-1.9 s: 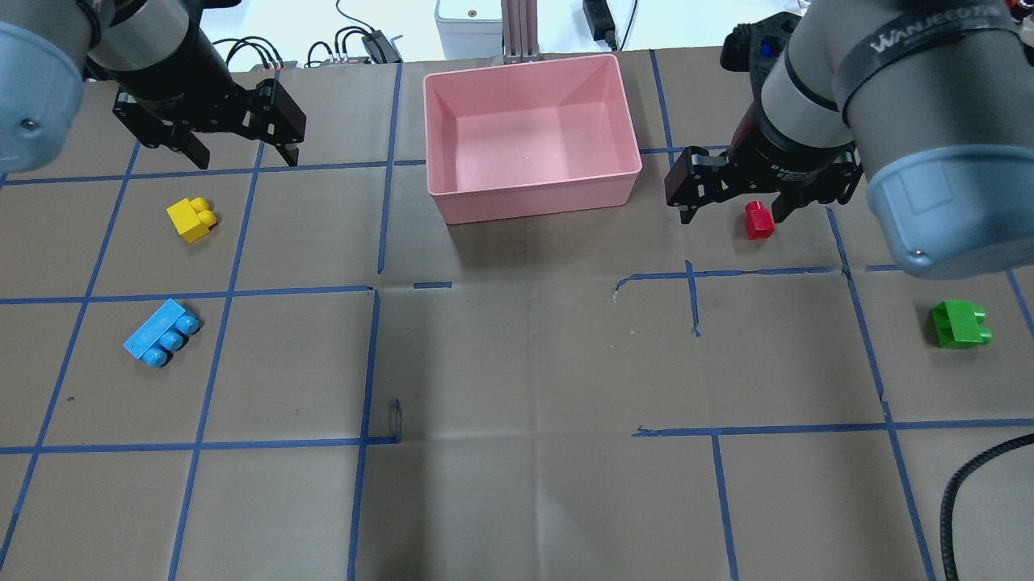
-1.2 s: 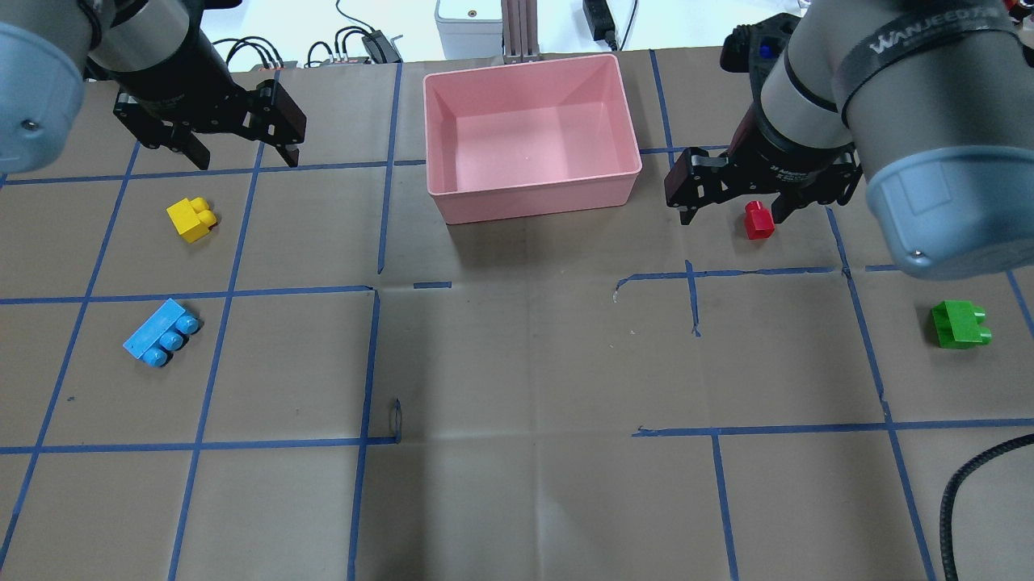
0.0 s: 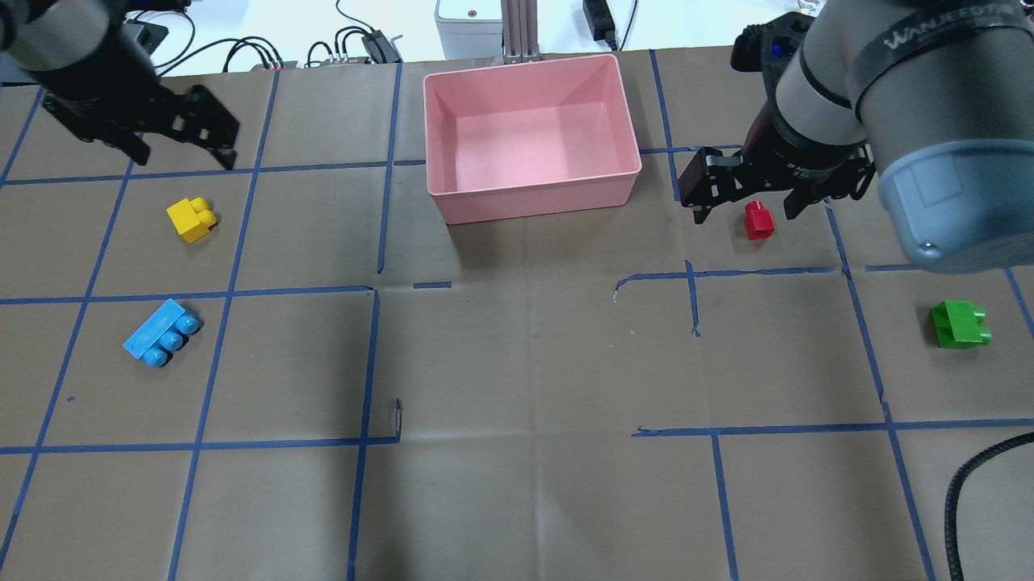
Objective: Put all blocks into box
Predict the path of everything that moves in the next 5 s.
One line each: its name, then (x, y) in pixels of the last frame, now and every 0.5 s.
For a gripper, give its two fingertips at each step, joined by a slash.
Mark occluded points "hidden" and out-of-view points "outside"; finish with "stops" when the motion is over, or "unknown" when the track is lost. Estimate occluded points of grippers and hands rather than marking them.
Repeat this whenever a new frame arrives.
blue block: (162, 332) (162, 332) (162, 332) (162, 332) (162, 332) (162, 332) (162, 332) (155, 328) (133, 313) (116, 256) (175, 161)
green block: (961, 324) (961, 324) (961, 324) (961, 324) (961, 324) (961, 324) (961, 324) (962, 325) (964, 327) (980, 311) (976, 224)
robot's left gripper: (148, 160)/(227, 164) outside/(63, 207) outside/(19, 248) (57, 242)/(95, 273) (131, 277)/(167, 305) (156, 294)/(189, 322) (159, 310)/(191, 338) (165, 319)/(186, 338) (146, 314)/(169, 333) (106, 251)/(136, 263) (154, 149)/(192, 150)
robot's right gripper: (699, 217)/(782, 214) (731, 235)/(813, 233) (882, 210)/(963, 202) (966, 236)/outside (960, 278)/(1028, 279) (942, 294)/(1004, 295) (930, 308)/(991, 308) (930, 315)/(990, 313) (939, 320)/(983, 318) (949, 313)/(989, 311) (973, 226)/(1016, 222)

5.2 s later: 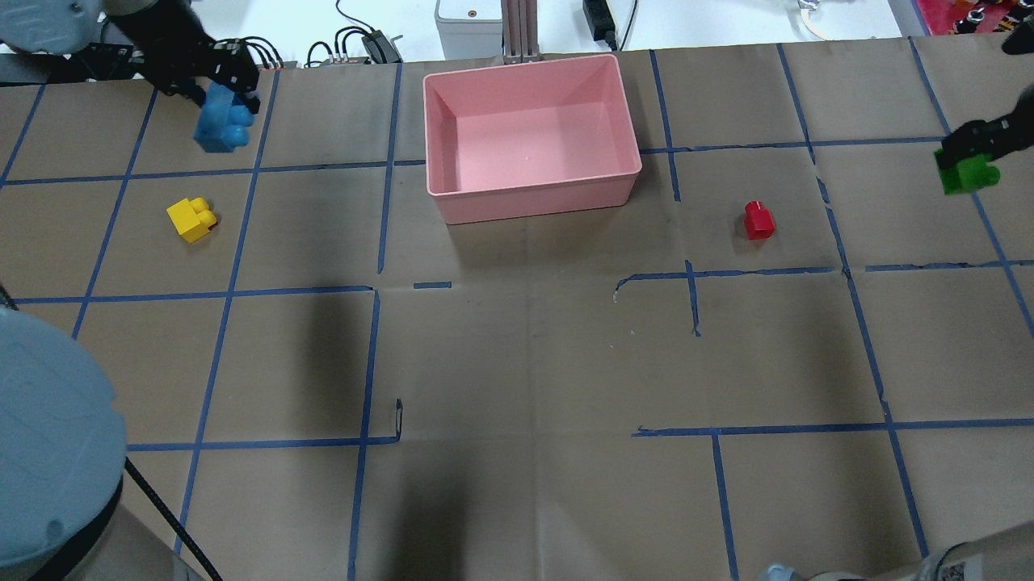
blue block: (223, 118) (395, 103) (482, 131) (498, 154) (494, 157) (486, 163) stops
green block: (966, 169) (830, 76) (716, 51) (651, 47) (550, 74) (460, 131) stops
robot's left gripper: (218, 111)/(257, 108) (394, 100)/(433, 91) (459, 118)/(499, 106) (437, 94)/(493, 76) (320, 63)/(380, 48) (188, 83)/(247, 68) (125, 137)/(183, 120) (139, 198)/(193, 181) (154, 218)/(205, 201) (160, 219)/(208, 203) (167, 219)/(206, 206)
robot's right gripper: (938, 159)/(980, 152) (800, 56)/(838, 50) (692, 37)/(728, 40) (637, 31)/(672, 39) (556, 47)/(578, 53) (529, 72)/(535, 73) (546, 67)/(579, 71) (636, 64)/(698, 64) (711, 141)/(771, 133) (729, 204)/(785, 199) (734, 223)/(788, 217)

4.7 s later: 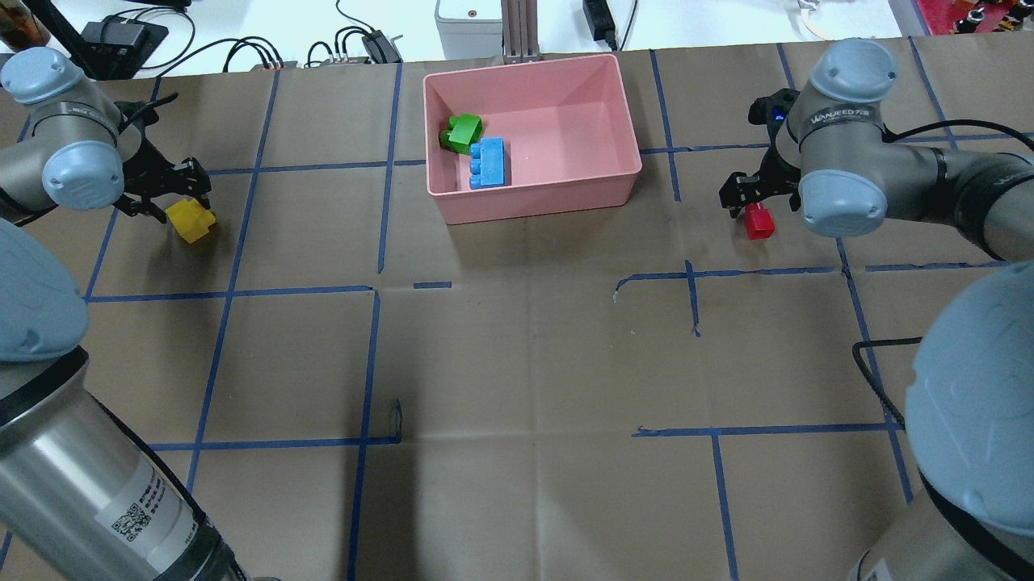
yellow block: (192, 218) (191, 219) (186, 213) (173, 181) (193, 128) (273, 103) (358, 99) (429, 100) (488, 115) (547, 130) (591, 142)
red block: (759, 220) (759, 220) (759, 220) (767, 198) (761, 133) (675, 102) (571, 106) (505, 114) stops
robot's left gripper: (163, 219)/(207, 204) (170, 219)/(205, 207) (169, 219)/(204, 207) (143, 184)/(181, 172) (165, 123)/(203, 113) (260, 93)/(298, 86) (332, 90)/(368, 83) (402, 93)/(439, 83) (476, 111)/(513, 99) (444, 103)/(498, 89) (304, 99)/(365, 95)
robot's right gripper: (734, 213)/(790, 208) (733, 223)/(787, 217) (740, 223)/(775, 219) (751, 208)/(772, 206) (759, 127)/(782, 125) (649, 97)/(670, 100) (565, 92)/(589, 97) (553, 72)/(606, 83) (624, 71)/(677, 75) (712, 74)/(774, 64) (735, 117)/(808, 104)

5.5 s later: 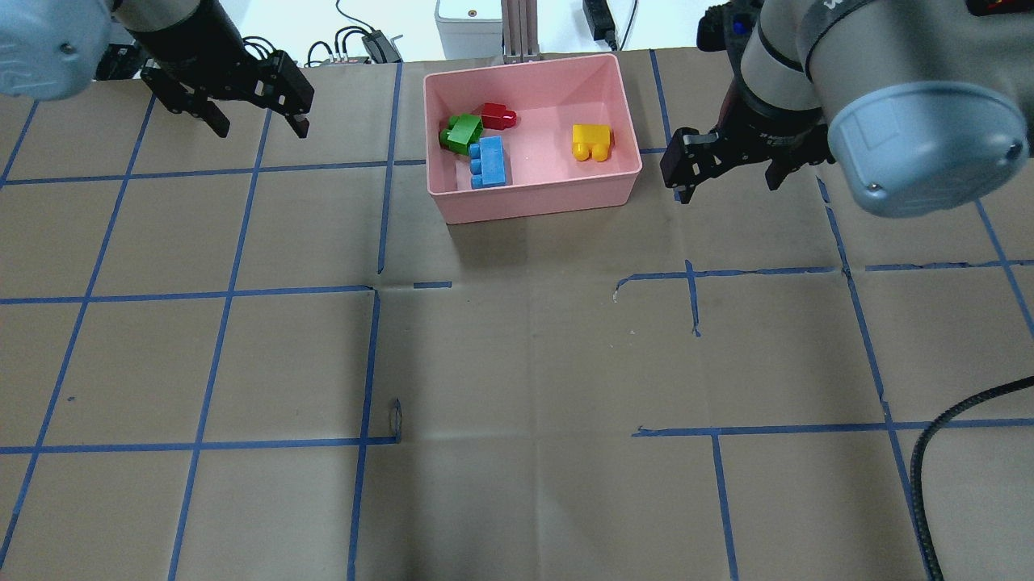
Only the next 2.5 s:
robot's left gripper: (233, 132)/(305, 132) (213, 158)/(291, 157) (213, 179)/(292, 179) stops
robot's right gripper: (686, 194)/(766, 182) (692, 207)/(778, 197) stops

